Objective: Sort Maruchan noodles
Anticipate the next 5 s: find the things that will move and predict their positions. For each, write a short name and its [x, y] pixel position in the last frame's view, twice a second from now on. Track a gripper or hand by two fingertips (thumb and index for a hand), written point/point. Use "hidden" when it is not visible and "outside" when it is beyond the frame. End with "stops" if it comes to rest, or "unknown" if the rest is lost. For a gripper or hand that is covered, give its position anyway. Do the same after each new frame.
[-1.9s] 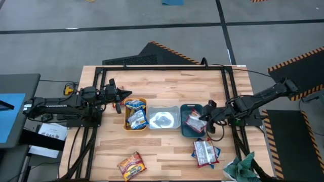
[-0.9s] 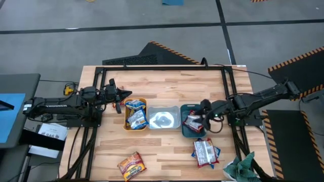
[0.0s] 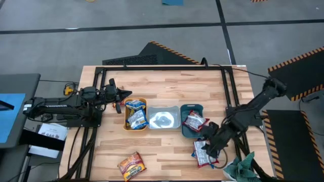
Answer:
red noodle packet, label side up: [206, 152] [206, 152] [206, 152] [206, 152] [206, 152] [206, 151] [206, 151] [205, 148] [204, 144] [202, 139] [200, 126]
robot's right gripper: [202, 149]/[203, 141] [211, 148]/[216, 141] [211, 148]/[217, 141] [207, 146]/[214, 140] [211, 145]/[212, 144] [207, 146]/[208, 144] [203, 149]/[207, 143] [203, 150]/[210, 144] [207, 148]/[210, 145] [203, 142]/[203, 142] [195, 137]/[195, 137]

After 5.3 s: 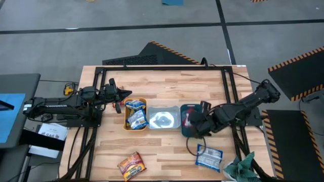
red noodle packet, label side up: [196, 121] [195, 121] [195, 121] [190, 125] stops
red noodle packet, label side up: [198, 116] [207, 111] [214, 111] [207, 116] [196, 117] [190, 116] stops
robot's left gripper: [132, 91]/[132, 91] [132, 92]/[132, 92] [132, 92]/[132, 92] [132, 91]/[132, 91] [132, 91]/[132, 91] [132, 91]/[132, 91] [132, 91]/[132, 91] [132, 91]/[132, 91] [132, 94]/[132, 94] [126, 83]/[127, 84] [114, 85]/[119, 87]
robot's right gripper: [194, 120]/[194, 119] [209, 110]/[209, 110] [216, 110]/[216, 110] [204, 116]/[204, 116] [192, 117]/[192, 117] [189, 114]/[189, 114] [188, 118]/[188, 116] [188, 121]/[189, 112] [195, 127]/[197, 118] [193, 118]/[196, 109] [193, 117]/[196, 107]

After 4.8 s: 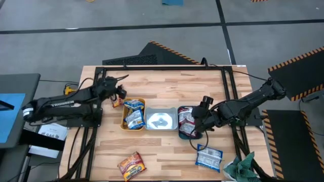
orange-red noodle packet: [116, 97] [116, 97] [117, 96] [115, 94] [124, 85] [145, 94] [162, 110] [174, 117] [186, 124] [186, 128] [185, 129]
robot's left gripper: [118, 82]/[123, 84] [117, 92]/[122, 94] [116, 94]/[121, 96] [116, 90]/[116, 90] [120, 77]/[120, 77] [144, 93]/[144, 93] [167, 112]/[167, 112] [184, 125]/[184, 125] [188, 124]/[187, 124] [188, 122]/[185, 127] [158, 120]/[157, 123]
robot's right gripper: [193, 116]/[196, 107] [193, 117]/[196, 107] [193, 117]/[196, 108] [193, 117]/[196, 108] [192, 116]/[195, 106] [190, 109]/[195, 100] [191, 93]/[198, 86] [192, 90]/[200, 84] [192, 89]/[200, 83] [192, 89]/[200, 83] [192, 95]/[200, 88]

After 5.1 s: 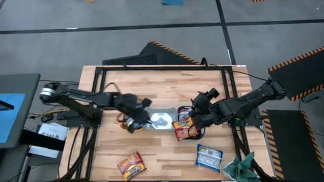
passer-by's left hand: outside outside outside outside outside outside outside outside [314, 163]/[312, 166] [288, 99]/[289, 103] [253, 43]/[252, 48]
robot's left gripper: [153, 122]/[153, 122] [135, 104]/[135, 104] [133, 103]/[133, 103] [135, 102]/[135, 102] stops
robot's right gripper: [191, 98]/[198, 91] [176, 122]/[176, 121] [172, 134]/[172, 134] [179, 126]/[179, 125] [180, 123]/[180, 123] [184, 123]/[184, 123] [183, 122]/[183, 122] [183, 115]/[183, 114] [183, 112]/[183, 111] [182, 112]/[182, 111] [183, 109]/[183, 108]

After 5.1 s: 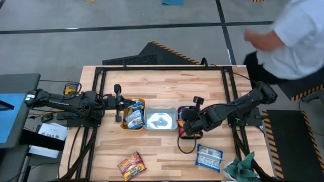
passer-by's left hand: [246, 31]/[245, 36] [211, 37]/[212, 42] [183, 28]/[185, 32] [145, 6]/[147, 9] [117, 9]/[120, 11] [66, 10]/[69, 12] [29, 11]/[32, 13] [6, 13]/[9, 15] outside outside outside
robot's right gripper: [185, 109]/[185, 108] [198, 110]/[199, 110] [206, 118]/[208, 114] [203, 147]/[206, 140] [208, 158]/[210, 151] [206, 160]/[208, 154] [205, 158]/[208, 153] [204, 159]/[207, 154] [203, 157]/[206, 152] stops

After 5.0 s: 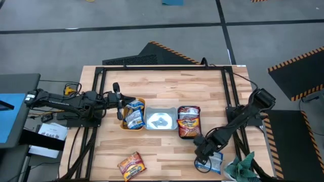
blue noodle packet: [210, 160] [198, 155] [187, 150] [176, 145] [161, 134] [145, 123] [130, 112] [129, 110] stops
robot's left gripper: [135, 98]/[135, 98] [135, 98]/[135, 98] [135, 97]/[135, 97] [135, 96]/[135, 96] [127, 97]/[127, 97] [121, 102]/[121, 102] [122, 101]/[122, 101] [122, 101]/[122, 101] [122, 101]/[122, 101] [125, 104]/[125, 104] [137, 116]/[137, 118]
robot's right gripper: [202, 157]/[206, 150] [204, 157]/[205, 154] [196, 158]/[196, 157] [171, 144]/[171, 144] [146, 109]/[146, 109] [129, 109]/[129, 108] [125, 108]/[125, 107] [132, 109]/[132, 106] [143, 108]/[143, 102] [160, 110]/[160, 104] [177, 113]/[178, 107]

